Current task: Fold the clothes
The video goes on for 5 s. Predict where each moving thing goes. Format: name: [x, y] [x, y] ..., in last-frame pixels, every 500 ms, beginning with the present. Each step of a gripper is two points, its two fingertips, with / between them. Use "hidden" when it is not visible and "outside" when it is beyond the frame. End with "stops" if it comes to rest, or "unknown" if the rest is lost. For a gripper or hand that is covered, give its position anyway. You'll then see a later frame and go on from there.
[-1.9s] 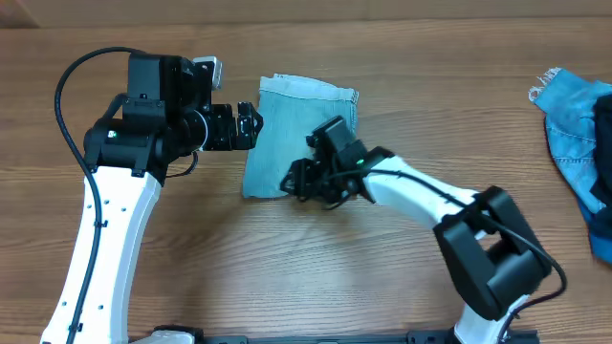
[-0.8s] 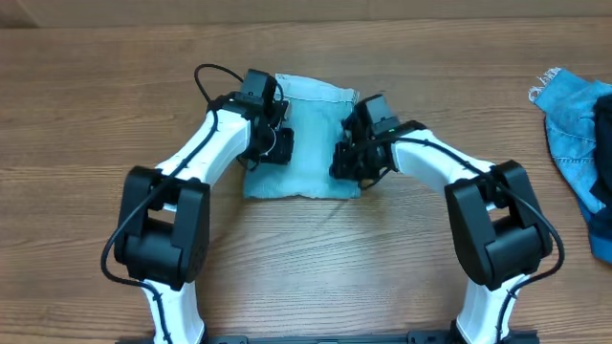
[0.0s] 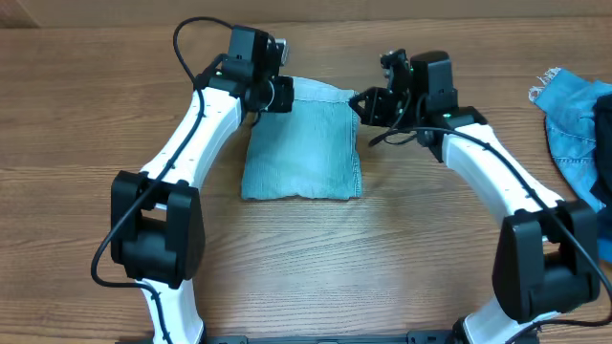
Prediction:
folded light blue denim shorts: [301, 139] [301, 139] [301, 140] [302, 141] [302, 141] [302, 141] [302, 141] [297, 142] [291, 142] [285, 144] [279, 146]
robot's left gripper: [282, 97]/[292, 97] [292, 107]/[297, 106] [276, 106]/[282, 105] [268, 125]/[282, 124] [273, 182]/[286, 181] [259, 188]/[272, 187] [233, 176]/[246, 175] [207, 129]/[228, 127] [194, 136]/[222, 136] [192, 136]/[224, 136] [196, 183]/[231, 168]
robot's right gripper: [350, 102]/[350, 102] [324, 130]/[324, 130] [397, 127]/[397, 127] [370, 151]/[370, 151] [315, 179]/[315, 179] [339, 186]/[339, 186] [362, 168]/[362, 168] [352, 149]/[374, 156] [355, 167]/[356, 168] [264, 213]/[266, 213] [310, 161]/[332, 165]

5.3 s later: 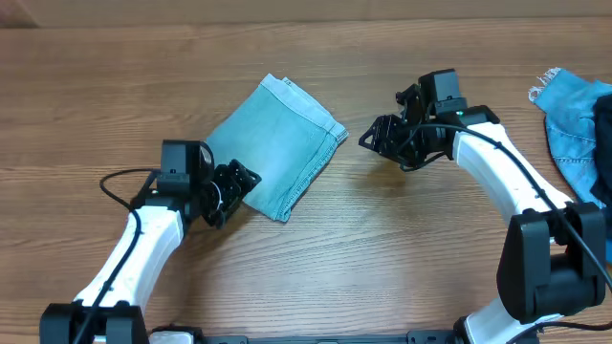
folded light blue denim shorts: [274, 147] [277, 144] [280, 140] [277, 141] [260, 155] [234, 113] [133, 79] [64, 54] [53, 59] [50, 99] [48, 114]
robot's left gripper: [237, 204]/[258, 179] [237, 212]/[256, 177] [255, 181]/[262, 168] [257, 177]/[258, 176] [247, 158]/[247, 157] [227, 102]/[227, 102] [113, 55]/[114, 55] [13, 26]/[13, 26] [5, 34]/[5, 34] [7, 101]/[5, 95] [11, 141]/outside
robot's right gripper: [360, 143]/[379, 152] [358, 148]/[378, 155] [358, 148]/[378, 155] [359, 151]/[378, 158] [359, 151]/[378, 159] [359, 151]/[378, 159] [360, 154]/[379, 161] [361, 160]/[380, 168] stops

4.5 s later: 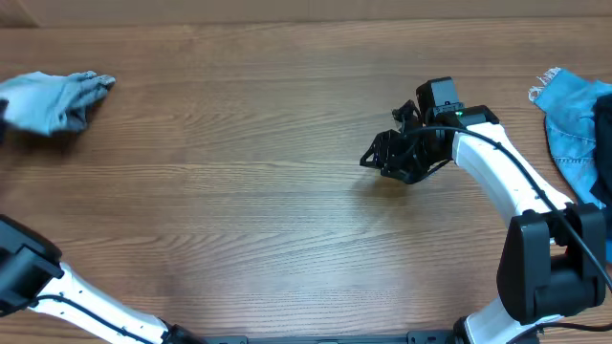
folded light blue denim shorts: [50, 102] [48, 115] [48, 131] [50, 140] [51, 140] [45, 140] [39, 142] [38, 142] hidden hidden hidden
robot's left gripper: [10, 109]/[8, 101] [10, 142]/outside outside [99, 80]/[101, 79] [122, 122]/[122, 122] [99, 130]/[99, 130] [85, 128]/[86, 128] [83, 106]/[95, 100] [140, 78]/[173, 80] [110, 110]/[188, 114] [111, 109]/[189, 113]
robot's right gripper: [362, 164]/[381, 173] [361, 163]/[381, 172] [361, 160]/[380, 169] [369, 165]/[381, 170] [372, 167]/[384, 171] [378, 175]/[390, 179] [379, 177]/[391, 181] [384, 157]/[404, 162] [412, 80]/[456, 80] [434, 105]/[492, 106] [429, 125]/[486, 127]

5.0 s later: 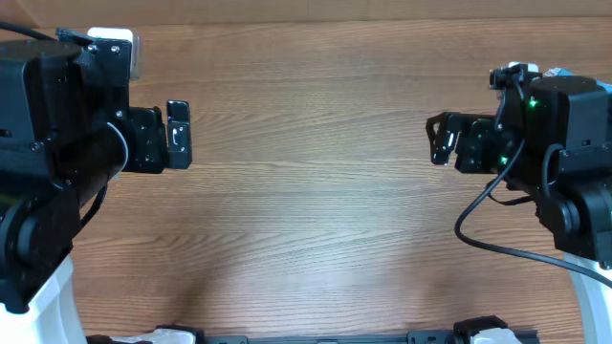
robot's left gripper: [111, 109]/[189, 113] [111, 109]/[189, 113] [111, 110]/[189, 113] [111, 110]/[188, 113] [111, 110]/[188, 113] [109, 110]/[187, 113] [160, 91]/[224, 100] [178, 199]/[232, 213] [188, 206]/[238, 220] stops
robot's right gripper: [429, 125]/[486, 127] [466, 130]/[535, 125] [460, 198]/[519, 197] [436, 214]/[482, 216] stops

